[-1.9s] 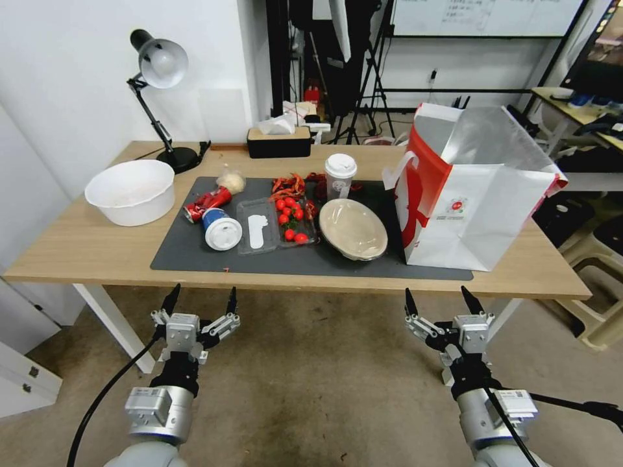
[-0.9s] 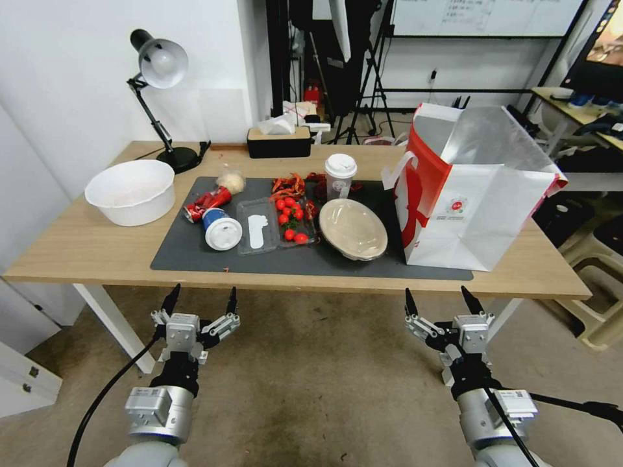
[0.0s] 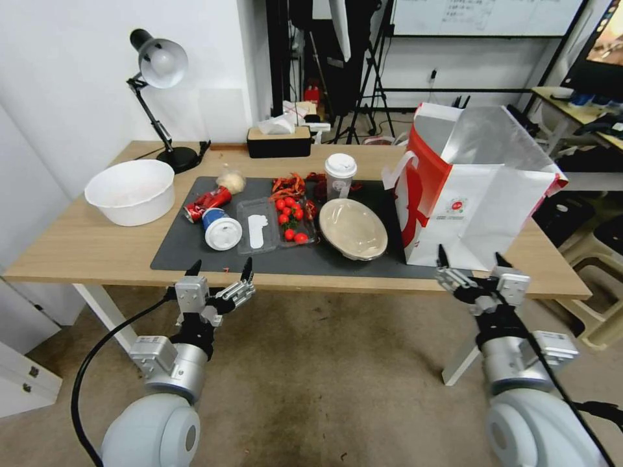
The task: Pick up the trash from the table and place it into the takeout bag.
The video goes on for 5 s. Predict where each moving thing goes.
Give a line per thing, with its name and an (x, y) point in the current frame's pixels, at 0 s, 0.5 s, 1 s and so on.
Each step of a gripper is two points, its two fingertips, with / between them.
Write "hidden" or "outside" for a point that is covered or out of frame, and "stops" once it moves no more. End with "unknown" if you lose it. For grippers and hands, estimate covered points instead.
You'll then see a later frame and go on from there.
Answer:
beige paper bowl: (353, 230) (353, 230) (353, 230) (353, 230) (349, 225) (351, 220) (384, 163) (417, 107) hidden hidden hidden
robot's right gripper: (490, 254)/(436, 246) (405, 267)/(372, 251) (386, 264)/(360, 243) (376, 254)/(358, 236) (364, 253)/(359, 248) (362, 253)/(362, 252) (386, 212)/(386, 212) (495, 131)/(494, 131) (514, 144)/(502, 139) (536, 134)/(499, 115) (489, 165)/(435, 165)

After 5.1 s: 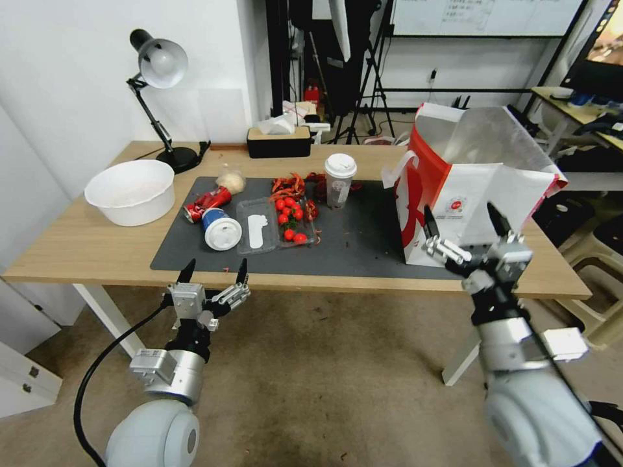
clear cup with white lid: (340, 180) (340, 180) (340, 180) (340, 180) (340, 180) (340, 180) (340, 180) (341, 179) (338, 163) (356, 100) (441, 66)
robot's right gripper: (488, 181)/(430, 184) (453, 264)/(402, 263) (420, 256)/(374, 255) (379, 214)/(340, 212) (364, 185)/(326, 183) (359, 178)/(323, 177) (352, 173)/(318, 172) (348, 176)/(331, 176) (337, 162)/(332, 162) (344, 81)/(344, 81) (469, 36)/(468, 36)

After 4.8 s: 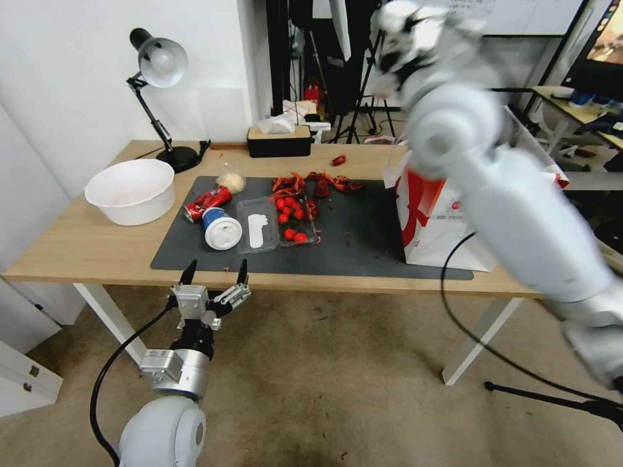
clear cup with white lid: (394, 47) (511, 94) (494, 136) (479, 139) hidden hidden hidden hidden hidden hidden hidden
robot's left gripper: (199, 262)/(246, 261) (208, 256)/(257, 259) (215, 257)/(264, 261) (213, 259)/(262, 263) (215, 261)/(264, 264) (215, 261)/(263, 265) (208, 265)/(257, 268) (209, 268)/(258, 271) (211, 270)/(260, 273) (210, 272)/(258, 275) (208, 259)/(255, 261)
robot's right gripper: (418, 29)/(417, 29) (519, 89)/(519, 89) (502, 135)/(501, 135) (492, 141)/(475, 133) (504, 142)/(461, 122) (556, 53)/(491, 47) (515, 107)/(444, 116) (494, 188)/(426, 196) (462, 257)/(407, 259) (445, 281)/(395, 281) (450, 277)/(398, 277)

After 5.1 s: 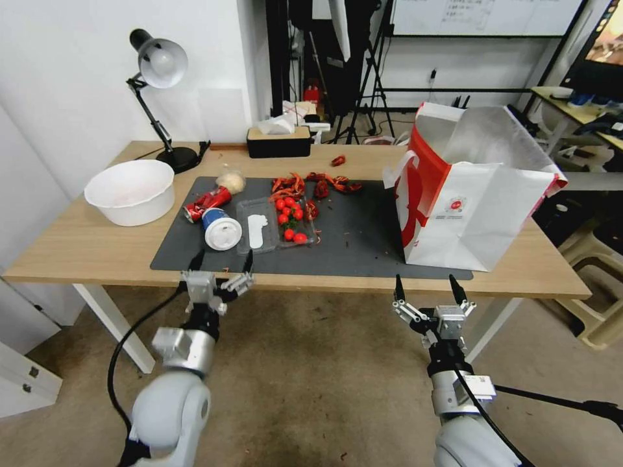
blue paper cup with white lid: (221, 229) (221, 229) (221, 229) (221, 229) (218, 226) (234, 209) (307, 165) (379, 122) (437, 87) hidden hidden
robot's left gripper: (206, 251)/(252, 252) (205, 235)/(247, 235) (201, 225)/(242, 223) (202, 228)/(241, 226) (206, 230)/(235, 228) (222, 209)/(248, 212) (241, 176)/(265, 185) (292, 154)/(312, 170) (419, 90)/(440, 112) (464, 107)/(484, 131) (458, 100)/(487, 137)

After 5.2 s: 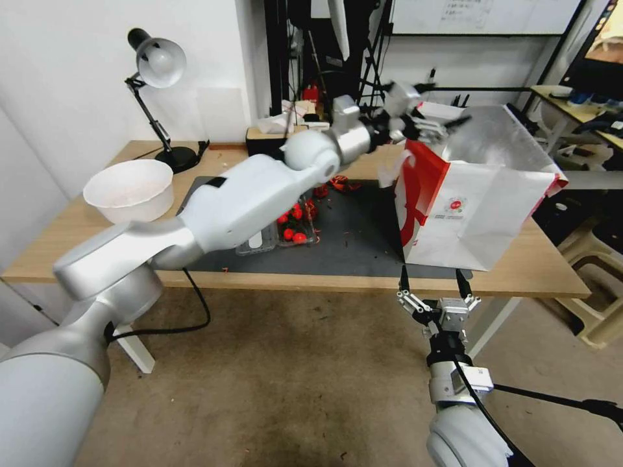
robot's left gripper: (438, 84)/(472, 116) (367, 88)/(402, 106) (260, 137)/(295, 145) (201, 206)/(243, 213) (182, 239)/(226, 242) (178, 257)/(223, 259) (179, 254)/(223, 258) (189, 221)/(230, 233) (193, 189)/(222, 209) (197, 185)/(222, 206) (194, 194)/(217, 214)

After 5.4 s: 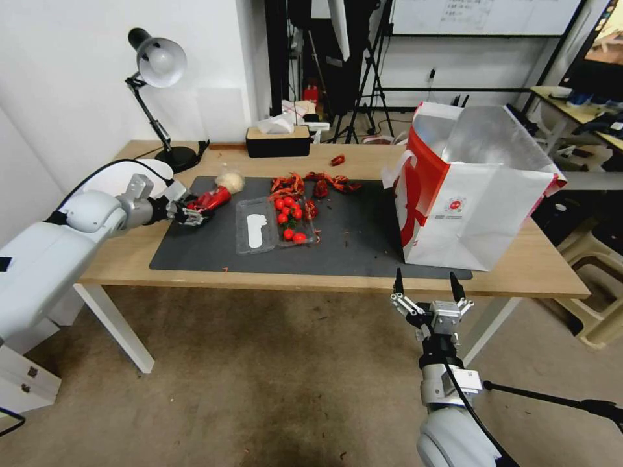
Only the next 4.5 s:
crushed red soda can: (206, 203) (208, 204) (237, 162) (387, 96) (476, 98) (486, 130) hidden hidden hidden hidden
robot's left gripper: (197, 199)/(212, 214) (198, 206)/(207, 214) (234, 158)/(242, 166) (336, 99)/(343, 110) (470, 101)/(477, 114) (467, 108)/(480, 136) (405, 60)/(434, 90) (279, 80)/(317, 92) (221, 137)/(259, 144) (192, 178)/(234, 184)
robot's right gripper: (450, 274)/(399, 270) (450, 273)/(399, 270) (450, 273)/(399, 270) (453, 273)/(401, 269) (461, 271)/(409, 265) (462, 270)/(409, 264) (463, 270)/(410, 264) (460, 271)/(408, 265) (456, 272)/(404, 267) (454, 274)/(402, 269)

